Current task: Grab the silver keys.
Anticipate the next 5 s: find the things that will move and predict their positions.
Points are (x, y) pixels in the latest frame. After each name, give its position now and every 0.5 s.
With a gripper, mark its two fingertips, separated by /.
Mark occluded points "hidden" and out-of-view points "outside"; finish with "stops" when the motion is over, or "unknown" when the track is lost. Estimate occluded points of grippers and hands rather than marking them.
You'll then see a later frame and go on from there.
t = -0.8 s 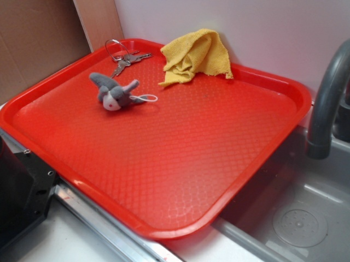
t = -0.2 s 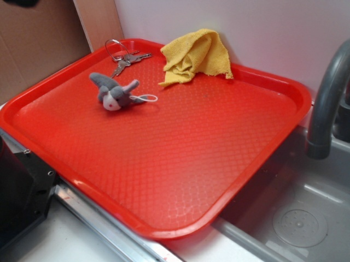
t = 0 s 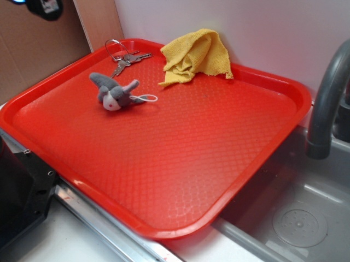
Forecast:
silver keys on a wire ring: (126, 58) (126, 58) (126, 58) (126, 58) (126, 58) (127, 58) (128, 58) (105, 57) (82, 56) (70, 52) (64, 47)
robot's right gripper: (29, 5)/(56, 16) (77, 24)/(79, 50) (73, 7)/(73, 38) (90, 23)/(88, 51) (103, 28)/(99, 55) (115, 33)/(112, 57) (127, 50)/(125, 66) (128, 63)/(127, 69) (97, 43)/(98, 50) (61, 24)/(65, 26) (65, 29)/(69, 30)

